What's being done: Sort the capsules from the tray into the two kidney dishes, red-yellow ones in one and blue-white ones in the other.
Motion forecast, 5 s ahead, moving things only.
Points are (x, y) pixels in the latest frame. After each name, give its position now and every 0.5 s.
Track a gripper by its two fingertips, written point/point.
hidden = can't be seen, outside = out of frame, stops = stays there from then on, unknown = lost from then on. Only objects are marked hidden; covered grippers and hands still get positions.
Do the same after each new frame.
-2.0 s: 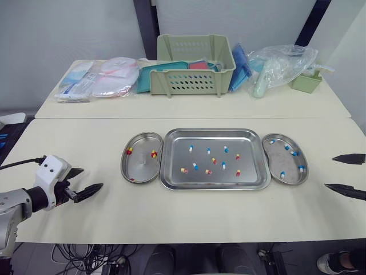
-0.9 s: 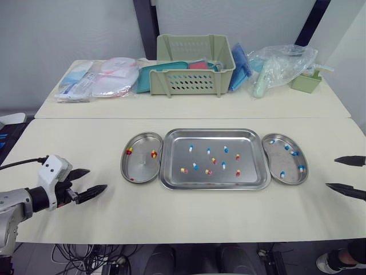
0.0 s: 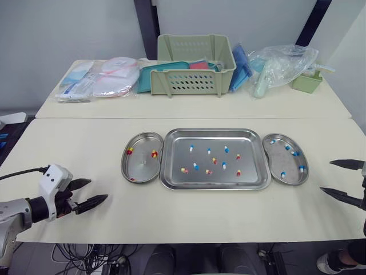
red-yellow capsule: (184, 171) (185, 170) (188, 170) (186, 170) (186, 170) (186, 170) (188, 170) (147, 155) (142, 162) stops
left gripper: (91, 180)/(108, 195) (94, 192)/(112, 206) (103, 189)/(120, 210) (163, 165)/(166, 186) (187, 160)/(187, 176) (188, 163)/(187, 177) (190, 168)/(190, 171) (148, 153)/(148, 156) (138, 147)/(143, 158) (101, 159)/(115, 169) (57, 176)/(82, 182)
right gripper: (329, 162)/(320, 187) (279, 178)/(269, 207) (256, 183)/(249, 211) (249, 185)/(242, 214) (250, 188)/(242, 217) (250, 188)/(242, 217) (249, 187)/(241, 215) (244, 183)/(237, 214) (239, 181)/(233, 211) (271, 178)/(261, 204) (313, 175)/(298, 197)

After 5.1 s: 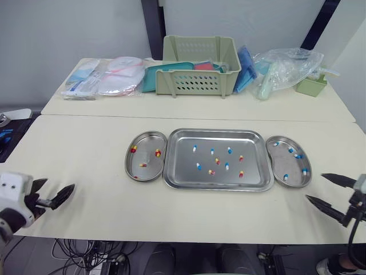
blue-white capsule: (199, 166) (198, 167) (198, 167) (198, 167) (198, 167) (198, 167) (197, 167) (194, 168) (203, 164) (261, 170) (294, 168)
left gripper: (48, 179)/(75, 184) (97, 184)/(117, 199) (138, 187)/(152, 211) (146, 186)/(160, 211) (154, 185)/(168, 210) (158, 183)/(174, 208) (160, 183)/(176, 208) (161, 184)/(177, 208) (165, 185)/(178, 214) (170, 182)/(179, 215) (171, 179)/(180, 212)
right gripper: (321, 175)/(305, 195) (342, 186)/(324, 204) (349, 192)/(330, 208) (297, 183)/(284, 198) (246, 174)/(238, 187) (212, 165)/(207, 175) (201, 163)/(196, 169) (197, 165)/(194, 169) (204, 162)/(202, 166) (261, 169)/(259, 171) (295, 168)/(292, 169)

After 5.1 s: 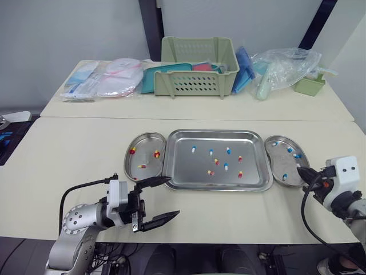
blue-white capsule: (299, 167) (291, 170) (287, 173) (287, 173) (287, 173) (287, 172) (287, 173) (288, 173) (285, 172) stops
left gripper: (172, 178)/(180, 211) (166, 172)/(178, 201) (145, 173)/(161, 197) (101, 185)/(121, 204) (85, 191)/(106, 207) (148, 179)/(165, 199) (157, 178)/(175, 198) (160, 175)/(179, 195) (161, 175)/(179, 194) (162, 173)/(180, 192) (165, 173)/(183, 192)
right gripper: (300, 167)/(297, 168) (309, 159)/(292, 166) (319, 159)/(296, 170) (331, 168)/(313, 184) (342, 179)/(327, 199) (324, 192)/(312, 214) (271, 188)/(262, 213) (211, 151)/(199, 163) (194, 143)/(186, 150) (192, 145)/(187, 149) (191, 145)/(188, 149)

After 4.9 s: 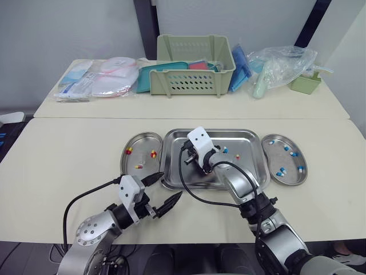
blue-white capsule: hidden hidden (232, 150) (283, 161) (292, 171) (292, 176) stops
left gripper: (164, 172)/(183, 191) (167, 174)/(184, 197) (170, 175)/(180, 205) (172, 170)/(183, 201) (159, 167)/(173, 195) (97, 169)/(118, 184) (64, 199)/(87, 211) (81, 190)/(101, 209) (156, 167)/(164, 191) (202, 159)/(202, 176) (212, 166)/(210, 176)
right gripper: (191, 146)/(188, 149) (196, 144)/(193, 148) (233, 148)/(231, 152) (285, 156)/(280, 159) (307, 158)/(290, 164) (323, 173)/(305, 192) (328, 188)/(313, 210) (293, 185)/(283, 213) (271, 186)/(261, 215) (264, 188)/(254, 215) (264, 189)/(253, 217)

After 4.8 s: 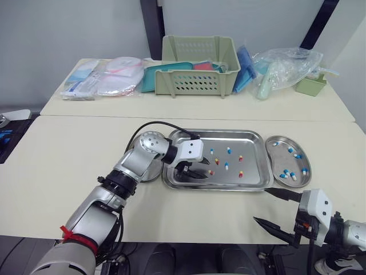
red-yellow capsule: (211, 172) (212, 172) (198, 161) (149, 154) (153, 158) (156, 161) (156, 160) (156, 160) (156, 160) (157, 160) hidden
left gripper: (210, 164)/(208, 177) (214, 169)/(213, 175) (199, 159)/(199, 163) (149, 152)/(150, 155) (137, 144)/(149, 155) (101, 148)/(121, 162) (55, 190)/(79, 198) (54, 197)/(78, 204) (62, 192)/(86, 203) (120, 172)/(138, 190) (187, 148)/(203, 168)
right gripper: (264, 190)/(253, 217) (264, 188)/(253, 216) (265, 186)/(254, 214) (249, 179)/(241, 209) (242, 179)/(234, 210) (266, 178)/(256, 206) (340, 185)/(321, 202) (334, 184)/(316, 204) (274, 184)/(261, 210) (263, 186)/(249, 211) (261, 190)/(247, 214)

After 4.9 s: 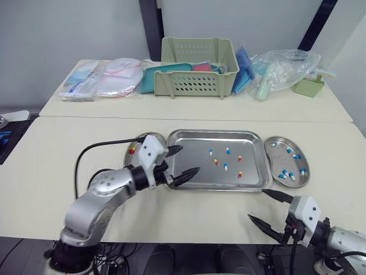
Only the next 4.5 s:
red-yellow capsule: (216, 162) (217, 162) (217, 162) (217, 162) (218, 162) (215, 153) (161, 151) (151, 161) (151, 165) (149, 166)
left gripper: (184, 147)/(200, 168) (200, 150)/(215, 167) (212, 153)/(225, 168) (214, 156)/(226, 168) (219, 158)/(225, 164) (215, 149)/(219, 154) (160, 148)/(164, 152) (136, 144)/(151, 153) (114, 142)/(135, 153) (70, 169)/(95, 177)
right gripper: (261, 190)/(248, 214) (261, 191)/(246, 215) (260, 192)/(245, 215) (259, 192)/(243, 215) (258, 191)/(241, 212) (257, 188)/(241, 210) (247, 177)/(236, 205) (240, 175)/(232, 204) (249, 173)/(239, 201) (308, 181)/(291, 199)

